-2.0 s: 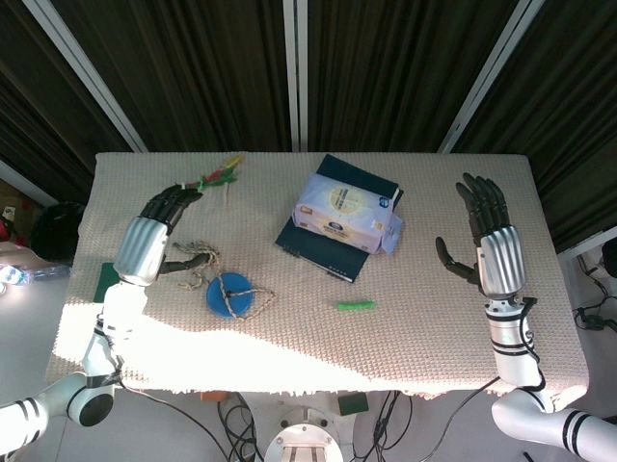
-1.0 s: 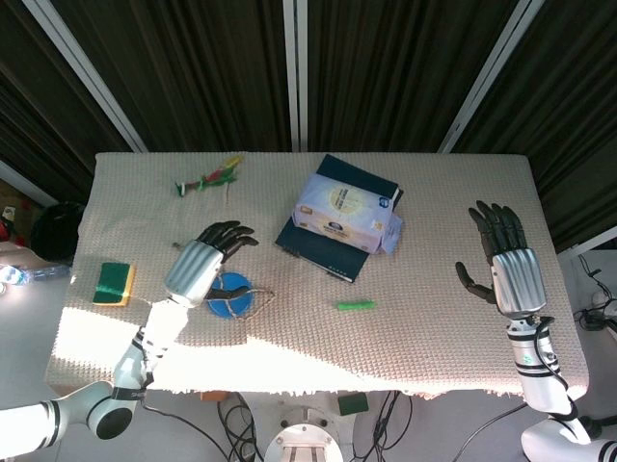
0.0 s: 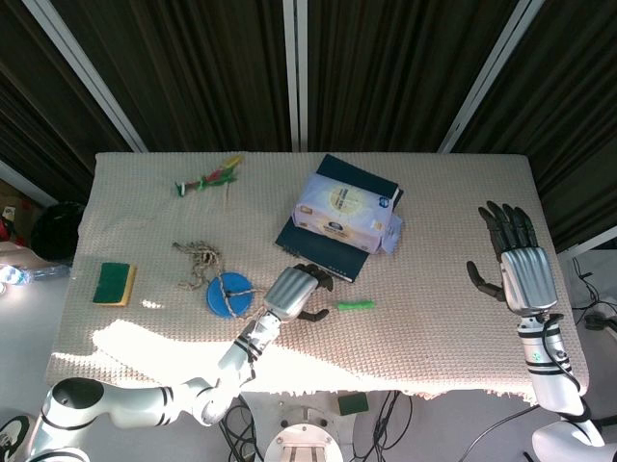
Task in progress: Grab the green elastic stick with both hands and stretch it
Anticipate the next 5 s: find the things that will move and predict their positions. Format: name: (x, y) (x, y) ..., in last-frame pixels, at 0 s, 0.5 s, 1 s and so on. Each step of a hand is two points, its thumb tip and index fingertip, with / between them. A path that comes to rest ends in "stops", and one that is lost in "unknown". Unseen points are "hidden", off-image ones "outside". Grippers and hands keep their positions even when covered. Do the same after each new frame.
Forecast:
green elastic stick: (356, 305) (356, 305) (356, 305) (356, 305) (356, 305) (356, 305) (354, 308) (350, 306) (333, 300) (328, 302) (324, 301)
left robot hand: (328, 311)/(331, 290) (338, 314)/(334, 295) (343, 311)/(337, 295) (342, 310)/(337, 297) (347, 313)/(339, 300) (345, 311)/(338, 302) (340, 309)/(337, 303) (336, 306)/(335, 301) (320, 301)/(318, 295) (315, 304)/(312, 298) (311, 303)/(308, 298)
right robot hand: (469, 262)/(480, 208) (469, 261)/(479, 207) (469, 261)/(479, 207) (470, 261)/(480, 208) (471, 260)/(482, 207) (474, 260)/(485, 208) (476, 261)/(487, 209) (459, 271)/(465, 220) (412, 296)/(407, 257) (379, 299)/(374, 278) (361, 304)/(357, 286)

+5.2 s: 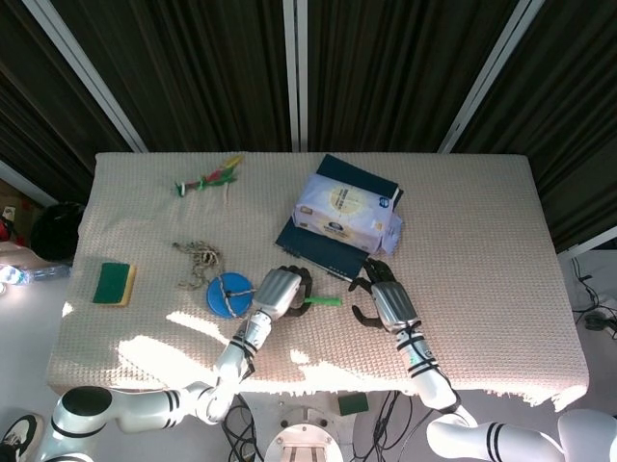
green elastic stick: (323, 300) (321, 300) (319, 299) (317, 299) (314, 298) (312, 294) (311, 286) (309, 276) (295, 270) (264, 269) (256, 269)
left robot hand: (309, 303)/(307, 297) (308, 303)/(305, 297) (306, 302)/(303, 296) (304, 301)/(301, 295) (301, 300)/(298, 294) (300, 297)/(297, 291) (297, 290)/(294, 284) (290, 277)/(287, 272) (276, 270)/(273, 264) (261, 269)/(258, 264) (253, 270)/(249, 265)
right robot hand: (354, 306)/(350, 290) (344, 305)/(340, 292) (337, 305)/(333, 293) (333, 305)/(330, 295) (330, 304)/(328, 297) (329, 300)/(328, 294) (328, 292)/(328, 286) (330, 282)/(331, 276) (338, 277)/(340, 271) (351, 276)/(352, 269) (357, 274)/(360, 269)

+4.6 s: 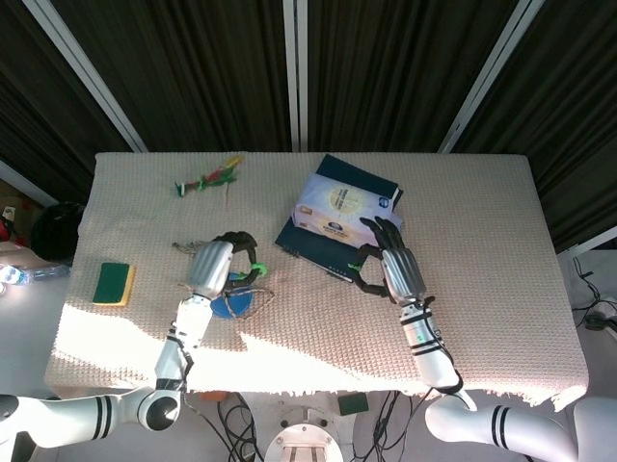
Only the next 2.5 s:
right robot hand: (355, 272)/(357, 267) (358, 275)/(360, 270) (357, 283)/(360, 257) (359, 294)/(363, 236) (370, 295)/(377, 238) (374, 295)/(382, 238)

